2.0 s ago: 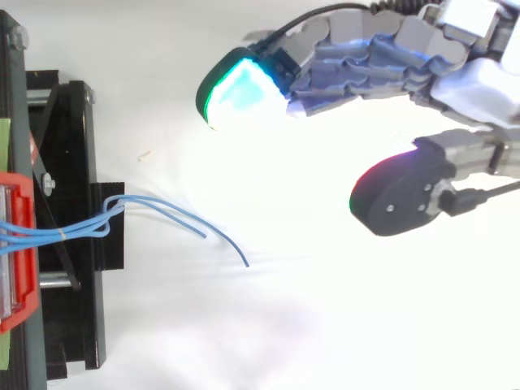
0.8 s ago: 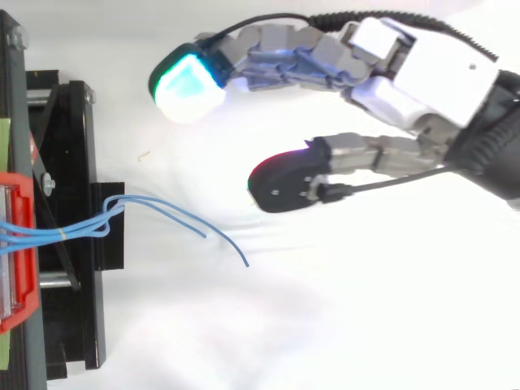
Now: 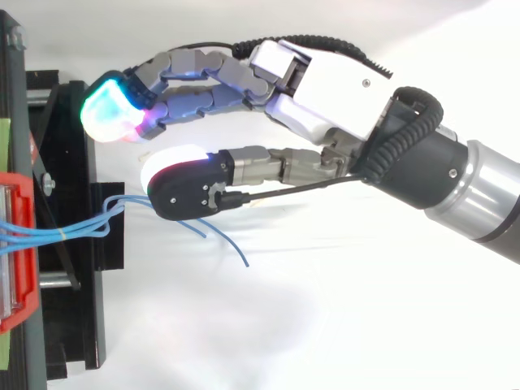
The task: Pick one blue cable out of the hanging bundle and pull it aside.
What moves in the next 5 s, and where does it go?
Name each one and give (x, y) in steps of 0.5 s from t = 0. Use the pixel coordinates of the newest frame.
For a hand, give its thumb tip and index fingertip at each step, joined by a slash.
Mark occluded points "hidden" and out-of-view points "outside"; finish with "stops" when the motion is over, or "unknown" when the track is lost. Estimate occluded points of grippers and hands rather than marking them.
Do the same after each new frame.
blue cable with yellow tag: (104, 218) (104, 218) (104, 218) (101, 251) (101, 275) (102, 263) (102, 258) (102, 244) (101, 231) (101, 225) (101, 224)
long kinked blue cable: (132, 200) (132, 200) (132, 200) (131, 230) (131, 251) (130, 243) (130, 238) (131, 228) (131, 217) (132, 212) (132, 210)
plain blue cable: (106, 221) (106, 221) (106, 221) (96, 255) (89, 278) (91, 267) (91, 265) (92, 250) (92, 235) (93, 229) (93, 228)
robot hand with glowing fingertips: (146, 172)/(99, 136) (136, 203)/(87, 165) (123, 219)/(76, 184) (120, 276)/(66, 240) (118, 315)/(61, 282) (117, 294)/(71, 277) (107, 293)/(65, 282) (97, 279)/(60, 271) (86, 266)/(54, 261) (83, 254)/(61, 257) (87, 245)/(75, 258)

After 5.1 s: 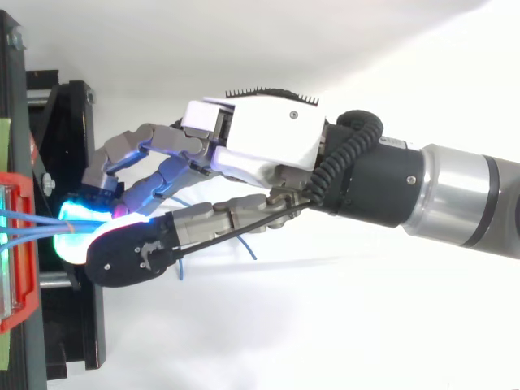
blue cable with yellow tag: (101, 224) (101, 206) (103, 198) (104, 196) (105, 198) (105, 199) (105, 200) (104, 200) (104, 198) (104, 195) (104, 192)
long kinked blue cable: (132, 210) (130, 202) (127, 200) (120, 205) (115, 212) (113, 215) (111, 217) (109, 219) (108, 221) (108, 224) (107, 227)
plain blue cable: (93, 228) (93, 212) (93, 205) (93, 206) (91, 212) (91, 217) (90, 221) (90, 224) (89, 227) (88, 229) (88, 232)
robot hand with glowing fingertips: (88, 244)/(77, 258) (92, 226)/(77, 241) (92, 223)/(74, 235) (85, 210)/(77, 235) (89, 221)/(80, 236) (91, 223)/(82, 236) (91, 219)/(83, 236) (90, 216)/(84, 236) (96, 218)/(88, 233) (105, 223)/(92, 228) (113, 229)/(96, 224)

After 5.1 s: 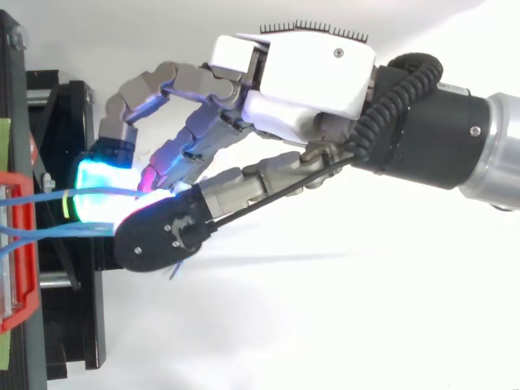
blue cable with yellow tag: (104, 191) (104, 180) (104, 179) (105, 183) (108, 186) (109, 186) (109, 186) (109, 187) (112, 189) (113, 189) (116, 182)
long kinked blue cable: (107, 227) (109, 223) (109, 218) (108, 220) (97, 227) (92, 217) (115, 180) (118, 191) stops
plain blue cable: (88, 232) (88, 230) (86, 228) (84, 226) (83, 225) (79, 223) stops
robot hand with glowing fingertips: (115, 230)/(97, 223) (132, 227)/(107, 212) (110, 184)/(108, 209) (127, 208)/(116, 212) (138, 219)/(124, 214) (124, 197)/(125, 214) (117, 179)/(125, 214) (117, 180)/(127, 214) (116, 170)/(130, 216) (127, 199)/(131, 217) (128, 195)/(133, 216)

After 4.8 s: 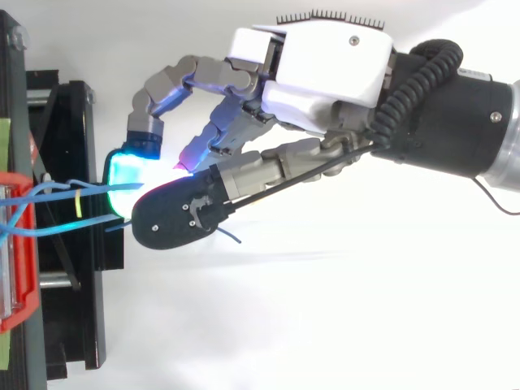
blue cable with yellow tag: (114, 188) (119, 174) (120, 167) (121, 161) (122, 154) (124, 149) (124, 145) (126, 144) (129, 145) (132, 147) (134, 150)
robot hand with glowing fingertips: (133, 208)/(132, 217) (121, 175)/(135, 214) (124, 169)/(136, 205) (127, 163)/(138, 197) (130, 156)/(140, 188) (139, 152)/(144, 180) (146, 152)/(145, 175) (146, 149)/(147, 173) (142, 143)/(150, 172) (152, 146)/(157, 172) (159, 147)/(164, 173)

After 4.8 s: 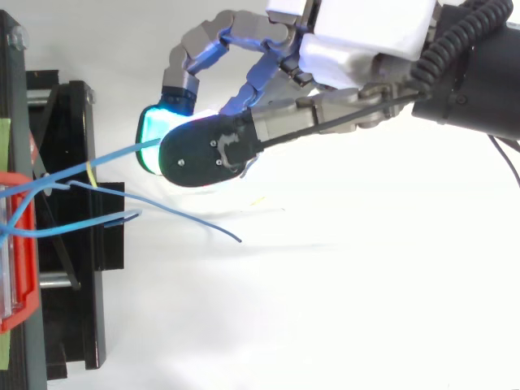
blue cable with yellow tag: (133, 149) (135, 152) (137, 156) (138, 163) (140, 166) (143, 169) (144, 177) (145, 184) (146, 187) (147, 190) (148, 193)
robot hand with glowing fingertips: (159, 149)/(162, 172) (159, 144)/(167, 174) (160, 142)/(172, 177) (162, 155)/(176, 184) (166, 162)/(177, 184) (170, 165)/(180, 188) (176, 175)/(184, 197) (182, 185)/(187, 205) (185, 189)/(190, 208) (193, 192)/(196, 208) (201, 194)/(201, 208)

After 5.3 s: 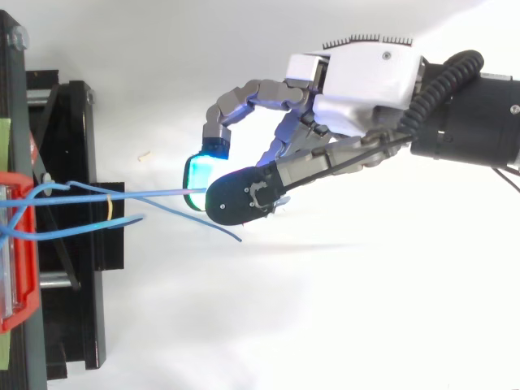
blue cable with yellow tag: (148, 194) (155, 207) (159, 212) (159, 212) (159, 210) (159, 211) (159, 211) (159, 211) (160, 211) (162, 210) (164, 210)
robot hand with glowing fingertips: (206, 196)/(204, 208) (201, 211)/(194, 224) (199, 219)/(192, 231) (199, 219)/(192, 231) (201, 214)/(195, 233) (198, 202)/(198, 238) (195, 193)/(201, 241) (198, 192)/(202, 242) (201, 193)/(205, 244) (209, 201)/(219, 247) (210, 218)/(220, 250)

